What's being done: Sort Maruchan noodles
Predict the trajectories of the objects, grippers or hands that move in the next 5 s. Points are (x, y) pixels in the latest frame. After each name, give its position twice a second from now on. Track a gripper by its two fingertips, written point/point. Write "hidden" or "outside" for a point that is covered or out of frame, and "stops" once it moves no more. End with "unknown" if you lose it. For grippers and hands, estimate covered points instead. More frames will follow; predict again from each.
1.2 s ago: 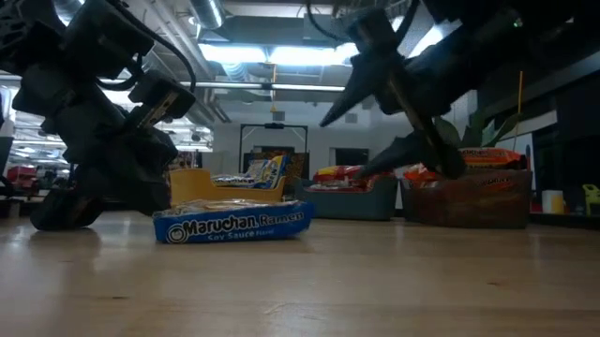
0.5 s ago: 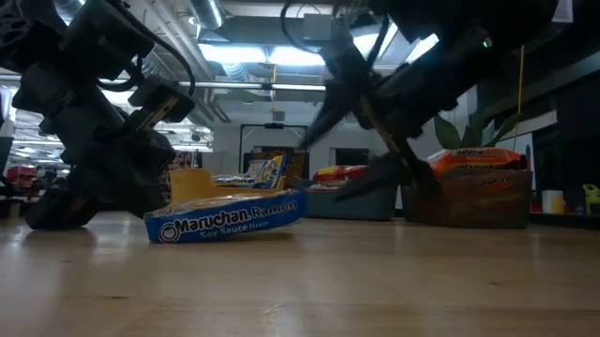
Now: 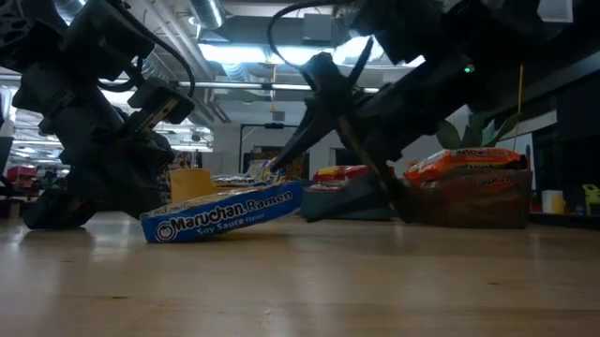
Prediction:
blue Maruchan soy sauce ramen packet: (222, 213) (219, 204) (218, 197) (234, 164) (239, 129) (235, 134) (232, 157) (231, 165) (230, 174) stops
robot's left gripper: (139, 250)/(139, 250) (138, 250)/(138, 250) (148, 234)/(148, 234) (163, 108)/(163, 108) (169, 75)/(169, 75) (166, 84)/(166, 84) (164, 91)/(164, 91) (163, 91)/(163, 91) (170, 91)/(170, 91) (203, 38)/(203, 38) (209, 46)/(209, 46)
robot's right gripper: (269, 159)/(301, 205) (215, 166)/(249, 210) (223, 173)/(236, 189) (233, 150)/(242, 164) (245, 89)/(251, 97) (229, 120)/(234, 129) (225, 139)/(231, 147) (227, 140)/(241, 155) (251, 89)/(264, 104) outside outside

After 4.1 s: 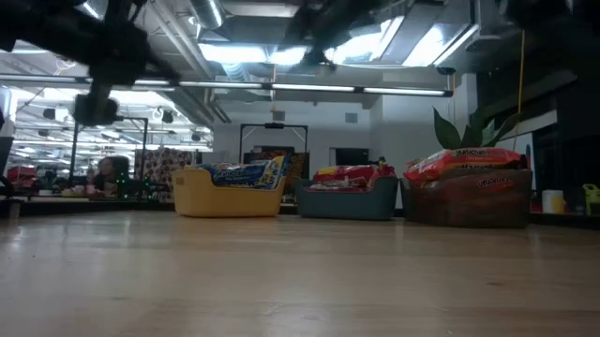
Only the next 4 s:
robot's left gripper: (179, 81)/(179, 81) (206, 45)/(206, 45) (208, 42)/(208, 42) (192, 76)/(192, 76) (190, 80)/(190, 80) (189, 96)/(189, 96) (184, 120)/(184, 120) stops
robot's right gripper: (272, 56)/(283, 73) outside (432, 26)/(432, 49) (453, 77)/(444, 103) outside/(451, 31) (481, 33)/(464, 63) (473, 75)/(459, 98) stops

